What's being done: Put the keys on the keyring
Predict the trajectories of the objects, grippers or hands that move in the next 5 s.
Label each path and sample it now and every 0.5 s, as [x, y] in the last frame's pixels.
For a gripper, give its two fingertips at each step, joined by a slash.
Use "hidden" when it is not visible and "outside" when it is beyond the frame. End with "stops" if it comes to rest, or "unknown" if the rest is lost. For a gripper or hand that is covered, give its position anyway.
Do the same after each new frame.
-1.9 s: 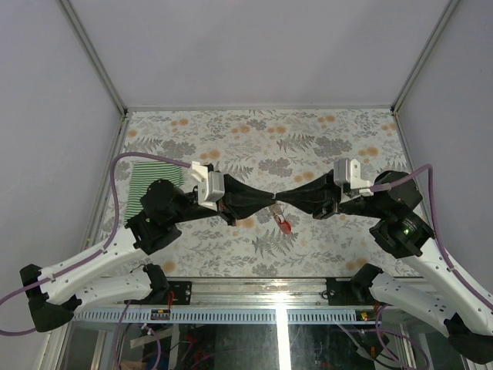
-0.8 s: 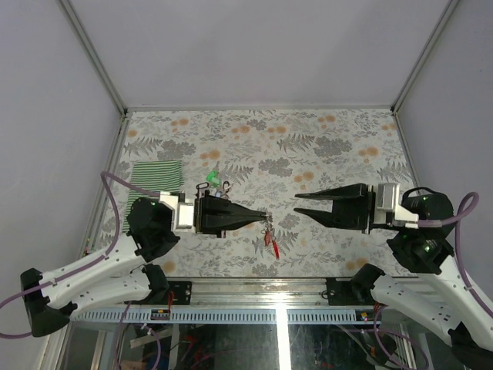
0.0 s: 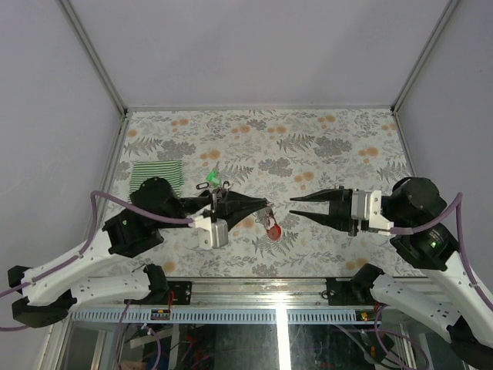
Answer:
metal keyring holder with red grip: [270, 221] [279, 220] [274, 212] [275, 210] [276, 209] [275, 211] [274, 214] [275, 220] [276, 225] stops
key with red tag: [268, 221] [276, 220] [270, 215] [270, 212] [271, 212] [270, 213] [269, 215] [275, 223] [275, 230] [268, 228] [271, 228]
robot's left gripper: [269, 204]/[269, 204] [274, 204]/[274, 204] [273, 198]/[273, 198] [275, 193]/[275, 193] [276, 195]/[276, 195] [275, 196]/[275, 196] [266, 195]/[268, 202] [262, 206]/[263, 215] [266, 206]/[267, 215] [276, 210]/[277, 216] [276, 214]/[276, 214]
robot's right gripper: [289, 209]/[289, 199] [285, 206]/[286, 197] [284, 202]/[284, 194] [278, 197]/[278, 189] [277, 197]/[278, 190] [275, 195]/[275, 193] [276, 195]/[276, 195] [276, 200]/[276, 200] [279, 205]/[279, 205] stops

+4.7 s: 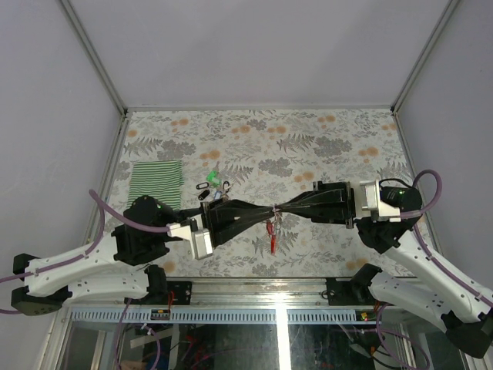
metal keyring holder with red grip: [275, 230] [274, 226] [274, 221] [275, 224] [276, 228] [274, 230] [278, 225] [280, 225] [277, 230] [278, 243] [278, 243]
key with red tag: [269, 227] [272, 228] [275, 228] [275, 230] [273, 232] [271, 234] [276, 231] [278, 230] [277, 236] [277, 246] [278, 247]
robot's left gripper: [276, 212]/[276, 214] [275, 214]/[275, 214] [273, 205]/[273, 205] [275, 210]/[275, 210] [272, 213]/[272, 213] [272, 212]/[272, 212] [273, 211]/[273, 211] [273, 211]/[273, 211] [264, 211]/[264, 219] [267, 218]/[268, 231] [276, 231]/[275, 239]
robot's right gripper: [277, 208]/[277, 208] [279, 213]/[279, 208] [285, 206]/[285, 196] [281, 208]/[281, 198] [278, 211]/[277, 202] [279, 213]/[278, 205] [277, 212]/[276, 205] [274, 211]/[274, 210] [277, 214]/[277, 214] [276, 226]/[276, 226] [277, 229]/[277, 229]

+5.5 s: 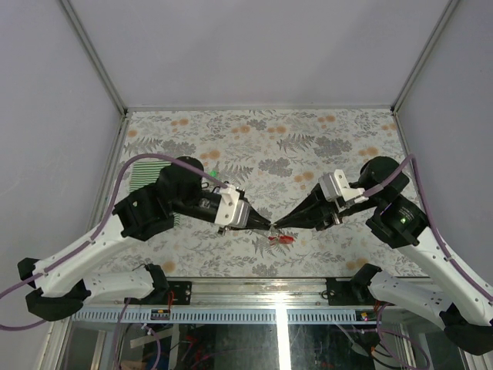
metal keyring holder with red grip: [280, 235] [276, 238] [270, 242] [267, 245] [270, 245] [266, 237] [261, 230] [265, 232] [266, 225] [264, 226] [268, 221]
key with red tag: [272, 238] [270, 243] [270, 246] [269, 248] [268, 249] [262, 243] [256, 231] [262, 233] [264, 230] [256, 230] [265, 228]
robot's left gripper: [271, 225]/[271, 225] [269, 227]/[269, 228] [268, 232]/[267, 232] [268, 234]/[268, 234] [268, 233]/[268, 234] [264, 220]/[260, 232] [265, 209]/[264, 219] [265, 210]/[265, 214] [268, 208]/[268, 208] stops
robot's right gripper: [275, 226]/[275, 226] [275, 226]/[275, 226] [274, 228]/[274, 228] [272, 231]/[272, 231] [265, 233]/[265, 233] [265, 221]/[265, 221] [268, 212]/[268, 212] [268, 212]/[268, 212] [269, 213]/[269, 209] [272, 210]/[273, 203] [268, 212]/[269, 203]

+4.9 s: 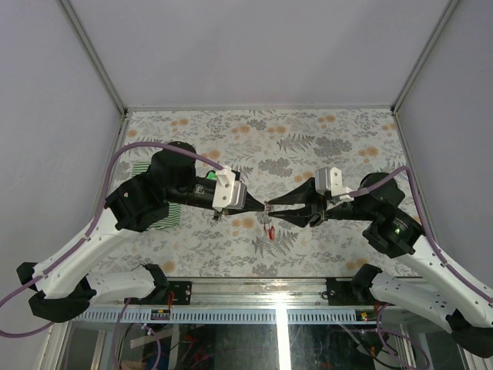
metal keyring holder with red grip: [269, 220] [265, 225] [264, 228] [271, 227] [278, 225] [279, 223] [275, 223] [275, 227] [276, 230] stops
key with red tag: [265, 227] [262, 228] [261, 229] [267, 227] [274, 225] [275, 224] [272, 226] [272, 228] stops
robot's left gripper: [265, 208]/[265, 208] [265, 207]/[265, 207] [259, 208]/[259, 216] [262, 206]/[262, 214] [251, 177]/[254, 182] [214, 178]/[222, 180] [203, 186]/[212, 187] [207, 187]/[214, 188] [207, 186]/[211, 186] stops
robot's right gripper: [269, 212]/[269, 202] [266, 207]/[266, 207] [273, 211]/[273, 211] [275, 214]/[275, 214] [280, 201]/[280, 201] [280, 205]/[280, 205] [280, 209]/[280, 209] [280, 210]/[280, 210] stops

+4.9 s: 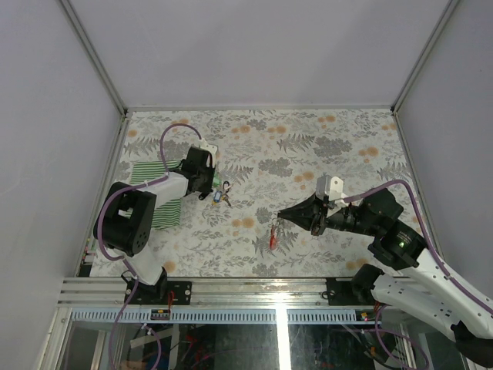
metal keyring holder with red grip: [274, 232] [275, 229] [275, 226] [277, 223] [276, 223] [272, 223] [267, 218] [264, 215] stops
key with red tag: [273, 231] [273, 230] [273, 229] [273, 224] [272, 223] [269, 224] [264, 221] [262, 220] [264, 222] [262, 219] [260, 217]
key with black tag: hidden hidden [228, 184] [244, 196] [255, 204] [257, 205] [258, 203] [258, 200] stops
robot's left gripper: [208, 185]/[208, 185] [211, 175]/[211, 175] [227, 177]/[227, 177] [249, 194]/[249, 194] [255, 198]/[255, 198] [257, 197]/[257, 197] [259, 195]/[259, 195] [259, 194]/[259, 194] [256, 190]/[256, 190] [257, 191]/[257, 191] [260, 192]/[260, 192]
robot's right gripper: [278, 213]/[278, 213] [279, 213]/[279, 213] [279, 209]/[279, 209] [280, 203]/[280, 203] [278, 207]/[278, 207] [275, 209]/[275, 209] [271, 201]/[271, 201] [267, 195]/[267, 195] [266, 191]/[266, 191] stops

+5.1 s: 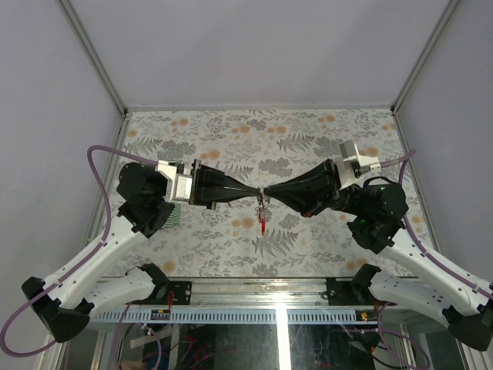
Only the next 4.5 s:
robot's left gripper: [260, 192]/[260, 192] [259, 191]/[259, 191] [260, 192]/[260, 192] [263, 192]/[263, 192] [264, 194]/[264, 195] [263, 192]/[262, 198] [265, 189]/[264, 198] [267, 185]/[267, 195] [271, 187]/[271, 193] [274, 193]/[274, 193]
robot's right gripper: [266, 188]/[266, 188] [267, 189]/[267, 189] [268, 187]/[268, 187] [268, 184]/[268, 184] [271, 185]/[271, 185] [279, 185]/[279, 185] [274, 188]/[274, 188] [273, 190]/[273, 190] [273, 192]/[273, 192] [275, 195]/[275, 191]

